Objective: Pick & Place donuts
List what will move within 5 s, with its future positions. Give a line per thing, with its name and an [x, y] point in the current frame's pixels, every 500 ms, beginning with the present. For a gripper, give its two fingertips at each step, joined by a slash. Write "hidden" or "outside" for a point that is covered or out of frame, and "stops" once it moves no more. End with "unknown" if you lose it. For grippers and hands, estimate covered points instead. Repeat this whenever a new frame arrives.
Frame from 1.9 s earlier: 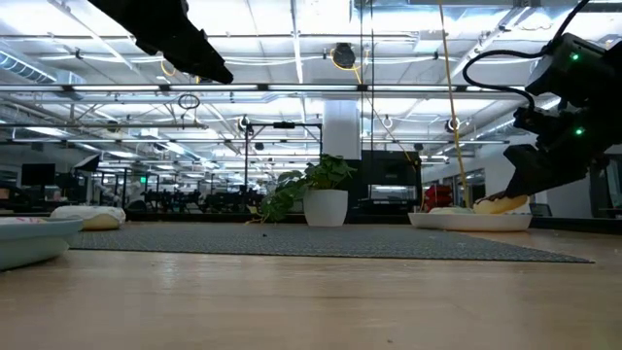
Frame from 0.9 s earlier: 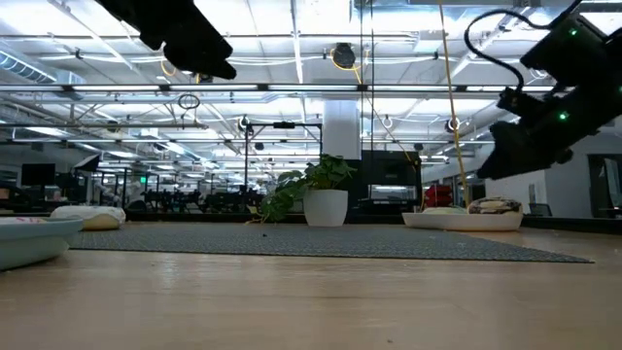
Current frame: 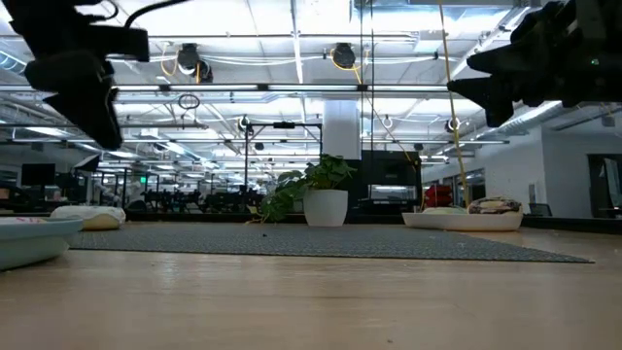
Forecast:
white frosted donut: [88, 218] [88, 218] [90, 218] [98, 218] [108, 217] [120, 217] [132, 216] [139, 215] [201, 160] [256, 91] [277, 118]
robot's left gripper: [125, 144]/[120, 151] [49, 181]/[67, 193] [45, 210]/[73, 224] [52, 210]/[82, 223] [78, 213]/[105, 223] [82, 230]/[107, 238] [110, 223]/[122, 234] [119, 225]/[124, 231] [188, 183]/[191, 180] [260, 113]/[259, 103] [277, 166]/[277, 166]
robot's right gripper: [460, 52]/[447, 71] [458, 53]/[446, 73] [458, 53]/[446, 73] [458, 53]/[446, 73] [458, 53]/[446, 73] [458, 53]/[446, 73] [458, 53]/[446, 73] [458, 53]/[446, 73] [457, 45]/[444, 63] [428, 44]/[416, 58] [342, 103]/[338, 105]

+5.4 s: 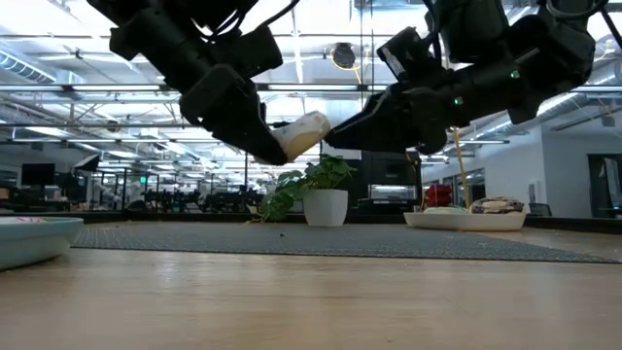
white frosted donut: [294, 139] [294, 136] [294, 131] [284, 139] [282, 136] [292, 133] [304, 131] [378, 160] [444, 176] [449, 188] [451, 194]
robot's left gripper: [288, 162]/[287, 163] [293, 156]/[293, 157] [294, 156]/[293, 156] [285, 165]/[283, 167] [284, 165]/[283, 166] [291, 159]/[289, 160] [302, 130]/[312, 131] [310, 86]/[319, 72] [307, 94]/[317, 82] stops
robot's right gripper: [328, 139]/[327, 133] [323, 124]/[323, 119] [324, 118]/[321, 116] [292, 136]/[293, 130] [294, 133]/[295, 130] [295, 130]/[295, 129] [311, 125]/[311, 125] [400, 122]/[401, 121] [448, 154]/[449, 154] [450, 168]/[454, 166] [445, 170]/[460, 166]

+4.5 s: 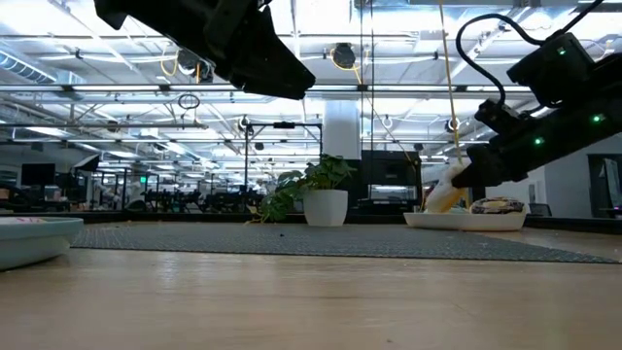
white frosted donut: [449, 188] [451, 194] [448, 200] stops
robot's left gripper: [306, 96]/[316, 85] [306, 96]/[316, 85] [306, 96]/[315, 85] [306, 96]/[315, 85] [302, 99]/[304, 98] [237, 39]/[226, 16] [178, 91]/[169, 67] [173, 113]/[163, 91] stops
robot's right gripper: [450, 168]/[454, 166] [445, 170]/[460, 166] [444, 174]/[457, 171] [446, 163]/[459, 161] [437, 92]/[439, 107] [459, 39]/[446, 65] outside/[473, 25] [503, 28]/[474, 50] [483, 79]/[467, 93] [485, 102]/[469, 116] [485, 103]/[469, 117]

